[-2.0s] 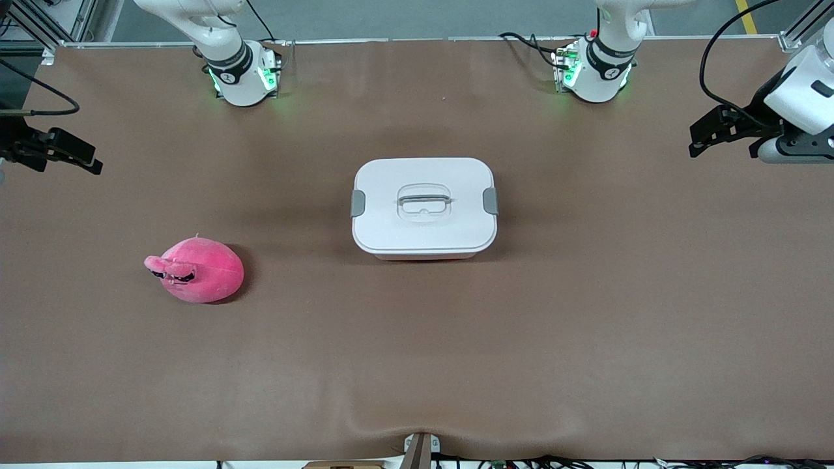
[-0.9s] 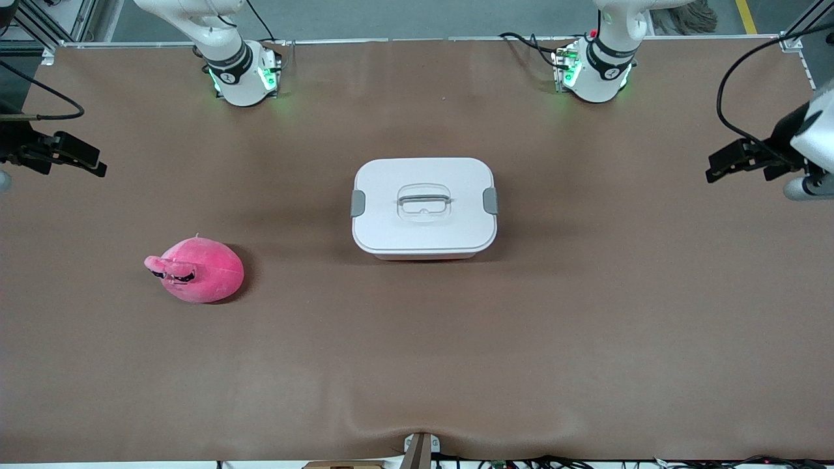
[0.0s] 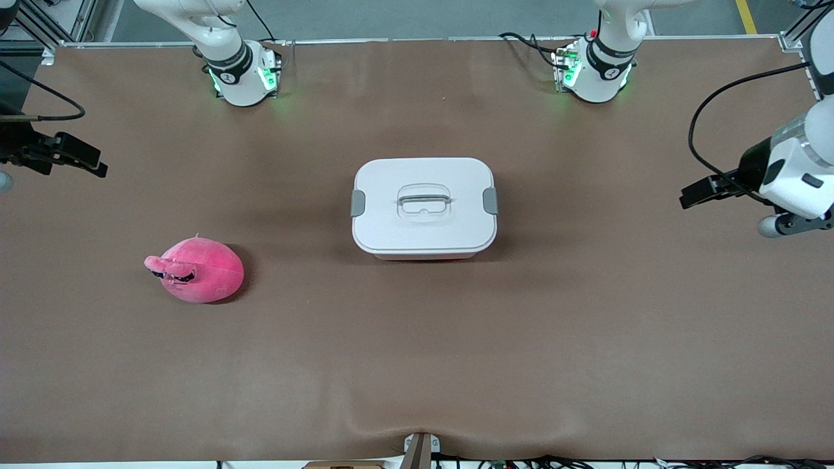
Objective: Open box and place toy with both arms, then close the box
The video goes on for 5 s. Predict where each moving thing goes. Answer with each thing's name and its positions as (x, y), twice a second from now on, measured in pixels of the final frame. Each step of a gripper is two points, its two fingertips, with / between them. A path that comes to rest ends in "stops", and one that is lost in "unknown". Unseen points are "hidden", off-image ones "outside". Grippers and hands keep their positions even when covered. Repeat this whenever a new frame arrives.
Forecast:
robot's left gripper: (685, 204)/(733, 193) (643, 209)/(687, 191) (602, 222)/(639, 195) (566, 231)/(594, 197) (525, 241)/(544, 203) (498, 239)/(509, 198) (476, 236)/(483, 195) (454, 232)/(457, 192) (425, 221)/(426, 183) (424, 215)/(425, 179) (426, 209)/(426, 191)
robot's right gripper: (52, 170)/(104, 172) (52, 170)/(104, 172) (53, 170)/(104, 172) (53, 170)/(104, 173) (56, 171)/(107, 173) (57, 172)/(108, 174) (62, 177)/(112, 179) (126, 238)/(170, 238) (175, 251)/(215, 249) (161, 266)/(203, 257) (166, 276)/(206, 265)

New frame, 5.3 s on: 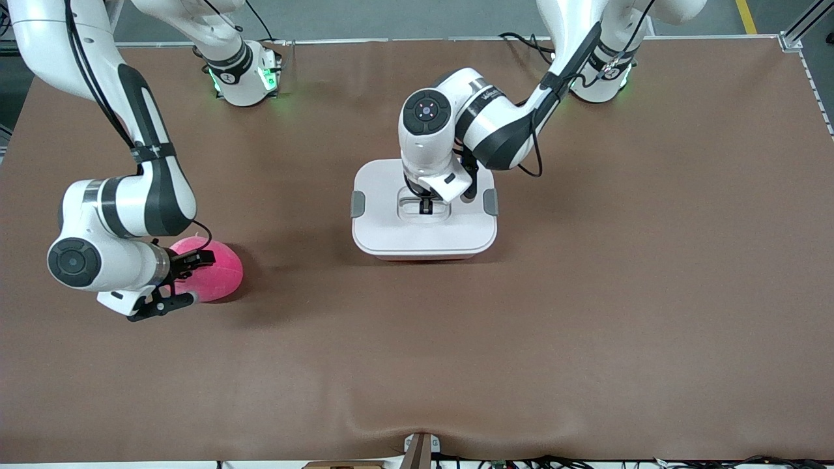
white box lid with handle: (424, 206) (424, 209) (441, 212) (460, 216) (504, 228) (551, 233) (595, 236) (616, 236) stops
pink plush toy: (198, 270) (201, 266) (204, 277) (210, 287) (240, 287) (289, 251) (331, 217) (351, 208) (359, 210) (372, 208) (402, 208)
robot's left gripper: (426, 202)/(426, 198) (426, 199)/(426, 196) (431, 193)/(431, 190) (461, 209)/(461, 206) (507, 222)/(507, 219) (561, 229)/(560, 226) (598, 229)/(598, 226) (630, 229)/(630, 226) stops
robot's right gripper: (168, 273)/(207, 262) (182, 262)/(198, 256) (184, 266)/(190, 262) (184, 280)/(189, 275) (218, 281)/(221, 274) (273, 239)/(273, 232) (335, 186)/(334, 180) (352, 189)/(349, 183) (370, 188)/(366, 183) (388, 186)/(375, 169) (402, 182)/(379, 153)

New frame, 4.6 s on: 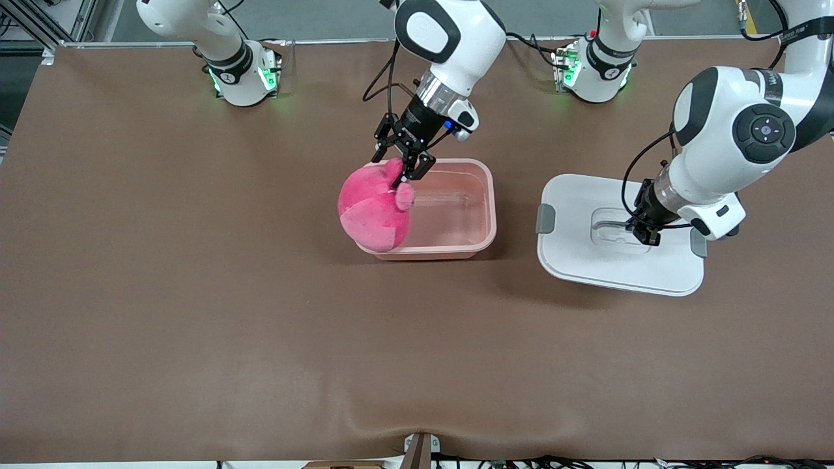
white box lid with handle: (620, 234) (620, 234) (618, 234) (578, 228) (529, 220) (484, 213) (445, 210) (425, 209) (422, 212) (424, 213) (425, 206)
pink plush toy: (377, 207) (413, 209) (437, 210) (437, 210) (437, 210) (437, 210) hidden hidden hidden hidden hidden
robot's left gripper: (631, 229)/(631, 226) (631, 229)/(631, 226) (630, 229)/(630, 226) (593, 224)/(594, 221) (538, 211)/(538, 208) (488, 208)/(488, 205) (452, 202)/(451, 200) (428, 199)/(428, 197) (423, 202)/(423, 200) (426, 204)/(425, 202) (426, 195)/(425, 192)
robot's right gripper: (393, 186)/(375, 163) (398, 180)/(378, 151) (344, 199)/(347, 163) (251, 219)/(277, 183) (144, 224)/(186, 195) (104, 203)/(149, 177) (103, 195)/(151, 176) (73, 200)/(124, 187) (55, 195)/(109, 188) (68, 178)/(117, 178) (61, 174)/(109, 175)

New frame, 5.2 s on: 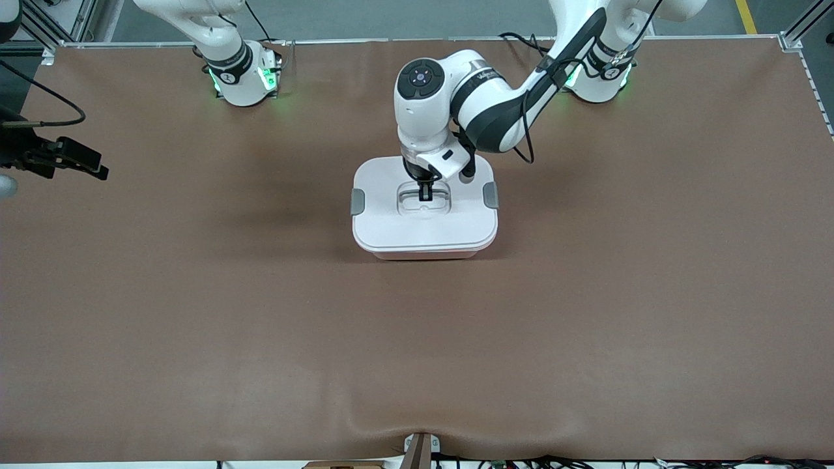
robot's left gripper: (425, 194)/(425, 191) (426, 197)/(426, 194) (427, 201)/(427, 193) (436, 207)/(437, 173) (483, 226)/(487, 186) (520, 239)/(533, 198) (590, 255)/(613, 216) (651, 238)/(686, 205) (697, 200)/(741, 175) (731, 154)/(784, 141) (728, 138)/(783, 129)
robot's right gripper: (54, 174)/(104, 175) (46, 172)/(97, 173) (43, 169)/(94, 171) (45, 168)/(97, 169) (45, 167)/(97, 168) (42, 167)/(95, 168) (38, 170)/(90, 172) (31, 172)/(83, 175) (29, 173)/(81, 176) (32, 179)/(84, 182) (35, 180)/(87, 182)

